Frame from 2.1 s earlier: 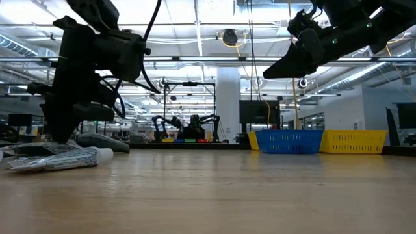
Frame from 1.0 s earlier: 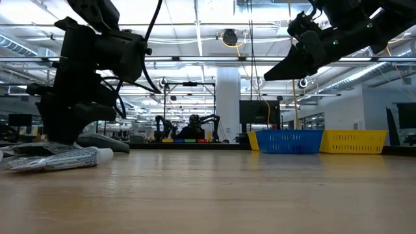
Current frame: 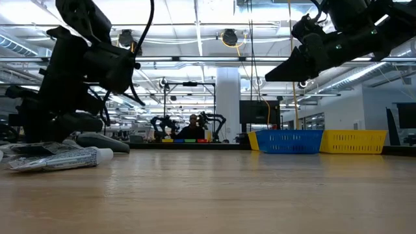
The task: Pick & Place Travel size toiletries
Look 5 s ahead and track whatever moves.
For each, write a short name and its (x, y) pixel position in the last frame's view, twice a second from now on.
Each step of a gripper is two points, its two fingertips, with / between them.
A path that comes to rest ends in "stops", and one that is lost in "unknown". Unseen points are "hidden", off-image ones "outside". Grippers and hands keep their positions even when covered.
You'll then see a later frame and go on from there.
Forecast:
round black compact mirror in clear wrap: (43, 148) (53, 140) (64, 133) (170, 78) (220, 51) (236, 35) (245, 24) (245, 25) (247, 37) (266, 56) (283, 73)
robot's left gripper: (24, 152)/(37, 160) (28, 157)/(28, 157) (86, 125)/(86, 125) (183, 61)/(183, 61) (227, 21)/(227, 21) (232, 1)/(232, 1) outside outside (235, 18)/(235, 15) (229, 34)/(230, 25) (228, 27)/(229, 17)
robot's right gripper: (268, 75)/(268, 77) (268, 73)/(268, 76) (268, 73)/(268, 76) (267, 73)/(267, 75) (266, 51)/(264, 54) (269, 30)/(266, 32) (267, 26)/(261, 31) (258, 25)/(256, 27) (259, 37)/(258, 37) (274, 51)/(274, 51) (307, 77)/(307, 77)

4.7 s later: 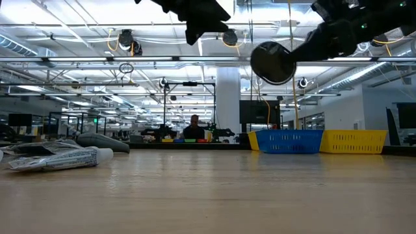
round black compact mirror in clear wrap: (273, 63) (290, 80) (308, 98) (321, 109) (328, 110) (334, 112) (339, 121) (343, 142) (344, 146) stops
robot's left gripper: (228, 29)/(229, 20) (229, 25)/(229, 15) (229, 28)/(229, 19) (229, 28)/(229, 20) (228, 29)/(229, 21) (228, 29)/(229, 21) (228, 30)/(228, 22) (228, 30)/(228, 21) (203, 61)/(206, 56) (141, 89)/(143, 87) (104, 105)/(105, 103)
robot's right gripper: (286, 59)/(286, 59) (315, 86)/(315, 86) (321, 90)/(321, 90) (327, 94)/(327, 94) (356, 97)/(356, 97) (345, 100)/(344, 100) (341, 104)/(340, 102) (340, 103)/(338, 96) (320, 102)/(320, 97) (293, 85)/(293, 85) (289, 71)/(286, 73)

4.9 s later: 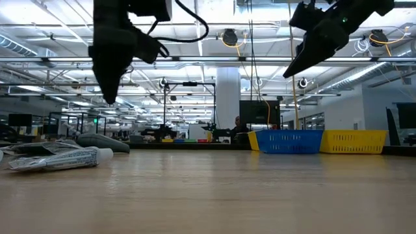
round black compact mirror in clear wrap: (39, 150) (39, 150) (39, 150) (39, 150) (38, 150) (40, 147) (66, 138) (174, 81) (230, 46) (248, 40) (251, 40)
robot's left gripper: (109, 104)/(109, 103) (89, 109)/(96, 107) (91, 117)/(100, 116) (80, 138)/(97, 141) (59, 148)/(81, 158) (58, 156)/(63, 158) (93, 128)/(93, 128) (183, 61)/(183, 61) (231, 27)/(231, 27) (249, 16)/(249, 16) (250, 17)/(250, 17)
robot's right gripper: (289, 72)/(286, 74) (280, 73)/(278, 75) (280, 81)/(277, 82) (281, 79)/(277, 80) (282, 80)/(277, 80) (281, 79)/(276, 80) (281, 79)/(276, 80) (279, 77)/(274, 78) (275, 45)/(264, 51) (274, 26)/(262, 35) (274, 27)/(263, 35)

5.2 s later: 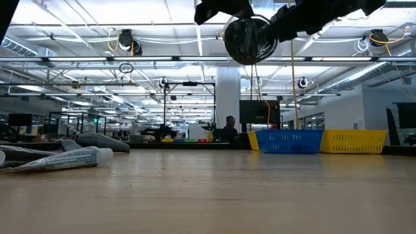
round black compact mirror in clear wrap: (251, 40) (252, 42) (265, 68) (297, 86) (329, 103) (348, 116) (348, 120) (346, 122) (344, 129) (342, 136) (341, 138)
robot's left gripper: (249, 17)/(250, 17) (248, 20)/(250, 17) (243, 27)/(250, 18) (241, 30)/(250, 17) (240, 30)/(249, 17) (240, 30)/(249, 17) (240, 30)/(249, 18) (240, 31)/(248, 19) (240, 31)/(248, 19) (239, 31)/(247, 19) (200, 53)/(208, 44)
robot's right gripper: (271, 29)/(265, 33) (269, 34)/(268, 34) (280, 60)/(279, 60) (314, 82)/(314, 82) (340, 98)/(340, 97) (350, 106)/(350, 105) (349, 106)/(349, 105) (347, 107)/(346, 103) (339, 110)/(337, 103) (318, 105)/(320, 98) (299, 101)/(300, 98)

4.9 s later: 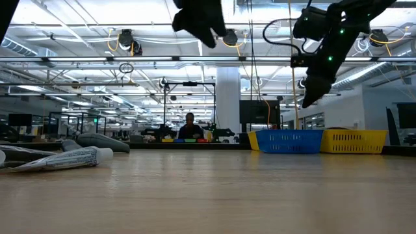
white travel toothpaste tube: (63, 159) (63, 159) (63, 159) (60, 159) (57, 159) (69, 152) (140, 120) (200, 82) (244, 36) (270, 8) (269, 9)
robot's left gripper: (214, 47)/(222, 37) (143, 65)/(151, 62) (112, 114)/(125, 113) (94, 149)/(108, 150) (91, 162)/(106, 164) (100, 164)/(103, 164) (152, 139)/(155, 138) (233, 63)/(236, 62) (279, 2)/outside outside outside
robot's right gripper: (304, 104)/(306, 100) (283, 84)/(282, 84) (282, 74)/(279, 76) (282, 73)/(279, 75) (282, 73)/(279, 75) (282, 74)/(279, 76) (282, 74)/(279, 76) (279, 71)/(277, 73) (270, 51)/(264, 56) (275, 28)/(263, 37) (273, 19)/(262, 28)

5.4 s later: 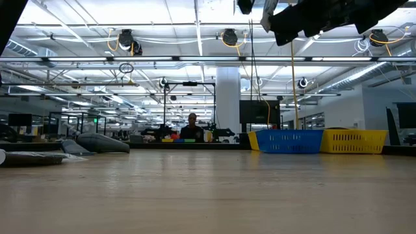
white travel toothpaste tube: (269, 9) (270, 10) (268, 19) (263, 60) (269, 94) (272, 111) (277, 121) (280, 139) (281, 146) stops
robot's left gripper: outside outside outside (213, 12)/outside (200, 22)/(203, 9) (182, 35)/(186, 26) (157, 43)/(161, 38) (152, 39)/(156, 34) (135, 44)/(141, 39) (69, 81)/(83, 85) (7, 102)/(24, 114)
robot's right gripper: (269, 22)/(266, 25) (269, 25)/(269, 25) (268, 31)/(268, 31) (268, 75)/(268, 75) (278, 106)/(278, 106) (285, 119)/(285, 119) (288, 122)/(288, 122) (287, 122)/(288, 121) (279, 122)/(281, 120) (262, 100)/(265, 98) (259, 101)/(261, 99)

